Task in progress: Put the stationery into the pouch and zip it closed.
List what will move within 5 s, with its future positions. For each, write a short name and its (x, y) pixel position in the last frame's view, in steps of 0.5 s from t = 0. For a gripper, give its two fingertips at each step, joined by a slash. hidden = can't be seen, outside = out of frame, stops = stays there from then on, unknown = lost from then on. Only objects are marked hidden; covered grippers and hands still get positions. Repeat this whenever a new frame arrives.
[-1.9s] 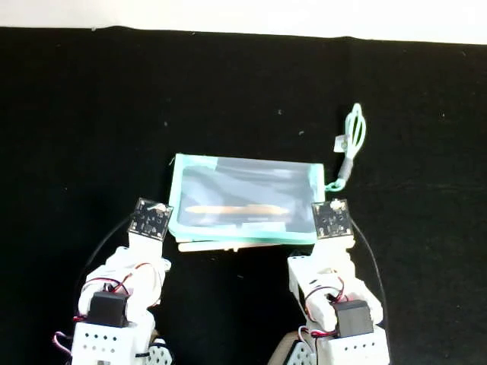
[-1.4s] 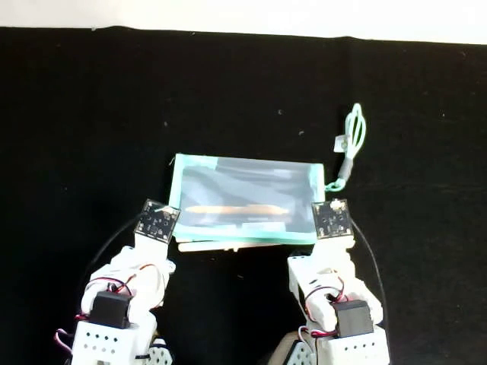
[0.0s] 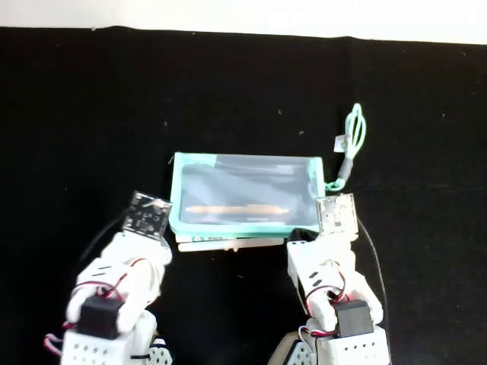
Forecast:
clear pouch with mint trim: (248, 195) (248, 195) (248, 195) (248, 195) (248, 195) (248, 195) (248, 195) (248, 195) (248, 196) (248, 197) (250, 181)
left gripper: (164, 240)/(153, 237) (148, 224)/(135, 221) (138, 186)/(119, 184) (157, 188)/(124, 182) (187, 187)/(135, 183) (189, 193)/(136, 189) (183, 200)/(135, 197) (177, 208)/(134, 205) (176, 210)/(134, 207) (175, 210)/(134, 207) (176, 195)/(131, 192)
right gripper: (294, 230)/(303, 229) (307, 236)/(318, 236) (321, 227)/(352, 221) (323, 191)/(360, 185) (318, 174)/(355, 164) (323, 165)/(356, 157) (331, 155)/(360, 153) (338, 146)/(363, 148) (354, 138)/(366, 140) (365, 132)/(377, 135) (359, 87)/(371, 89)

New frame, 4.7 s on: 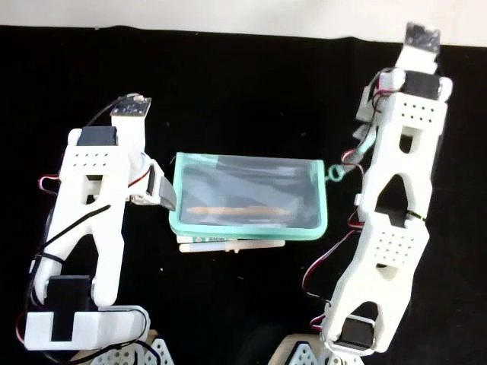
clear pouch with mint trim: (248, 197) (251, 170) (239, 170) (224, 170) (209, 170) (184, 170) (229, 148) (218, 150) (212, 143) (209, 142) (208, 144)
left gripper: (175, 210)/(134, 207) (177, 185)/(129, 182) (167, 141)/(113, 140) (151, 113)/(94, 117) (134, 84)/(75, 95) (137, 81)/(80, 91) (136, 78)/(79, 89) (135, 77)/(79, 87) (139, 73)/(82, 89) (148, 76)/(93, 95) (162, 83)/(109, 103)
right gripper: (369, 129)/(381, 132) (352, 59)/(364, 59) (305, 44)/(320, 42) (236, 51)/(252, 44) (167, 59)/(183, 46) (139, 43)/(156, 27) (205, 0)/(222, 0) (189, 0)/(205, 0) stops

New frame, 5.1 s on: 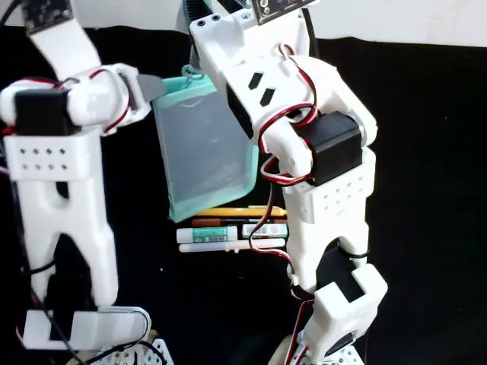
clear pouch with mint trim: (208, 144) (205, 137) (202, 129) (199, 121) (199, 124) (199, 125) (199, 125) (199, 125) (196, 123) (193, 122) (189, 119)
left gripper: (164, 84)/(112, 105) (158, 86)/(119, 101) (151, 87)/(126, 96) (144, 88)/(132, 92) (145, 95)/(135, 98) (145, 97)/(136, 100) (145, 97)/(136, 100) (144, 97)/(135, 100) (140, 97)/(130, 100) (135, 96)/(126, 100) (128, 95)/(119, 99)
right gripper: (187, 0)/(204, 0) (195, 0)/(211, 0) (202, 0)/(218, 0) (210, 0)/(224, 0) (254, 4)/(270, 2) (290, 6)/(307, 4) (321, 6)/(339, 6) (348, 9)/(367, 9) (355, 21)/(381, 22) (362, 33)/(395, 35) (341, 67)/(376, 63)

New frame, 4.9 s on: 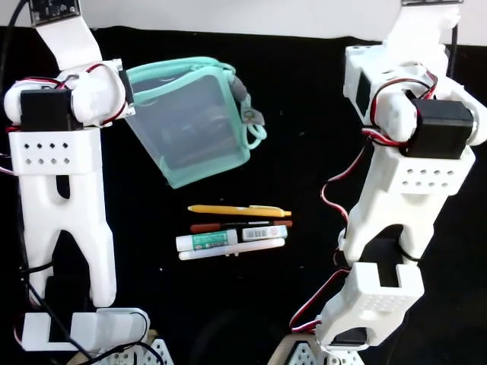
white pen: (232, 249) (232, 249) (232, 249) (232, 249) (232, 249) (232, 249) (232, 249) (232, 254) (245, 248) (252, 216) (248, 176)
black marker with brown cap: (241, 226) (241, 226) (241, 226) (241, 226) (241, 226) (241, 226) (242, 226) (252, 224) (261, 221) stops
right gripper: (355, 55)/(390, 53) (287, 114)/(320, 103) (253, 165)/(278, 146) (227, 213)/(242, 189) (204, 254)/(211, 225) (198, 261)/(200, 230) (195, 261)/(198, 232) (196, 256)/(197, 235) (208, 235)/(212, 221) (218, 194)/(227, 182) (223, 144)/(238, 136)

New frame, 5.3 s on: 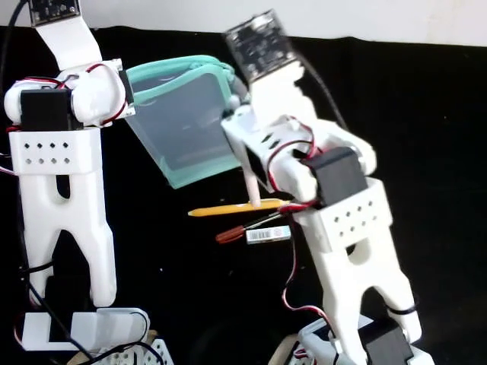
white pen: (245, 151) (231, 87) (187, 50) (156, 53) (171, 85) (186, 117) (202, 148) stops
green and white glue stick: hidden (239, 204) (176, 253) (176, 258) stops
right gripper: (226, 115)/(244, 109) (220, 40)/(242, 36) (178, 4)/(204, 7) (132, 0)/(157, 0) (137, 11)/(167, 10) (143, 23)/(176, 19) (148, 34)/(186, 29) (162, 58)/(197, 51) (173, 80)/(205, 71) (182, 118)/(213, 104) (197, 184)/(224, 163)

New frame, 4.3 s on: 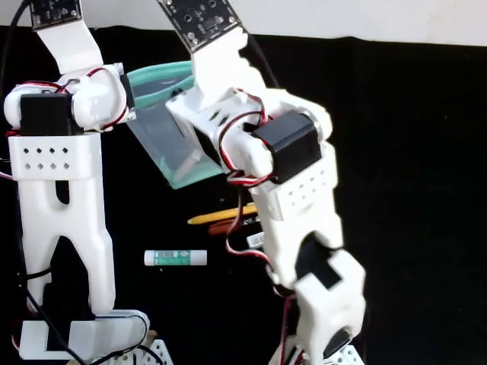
green and white glue stick: (176, 258) (176, 258) (176, 258) (176, 258) (176, 258) (176, 254) (178, 250) (182, 246) (188, 245) (195, 252) hidden
right gripper: (177, 91)/(208, 81) (191, 158)/(219, 140) (202, 215)/(225, 192) (205, 259)/(221, 233) (191, 272)/(201, 243) (174, 270)/(181, 241) (169, 264)/(176, 238) (172, 256)/(181, 235) (176, 251)/(187, 234) (193, 262)/(205, 246) (224, 249)/(239, 237)

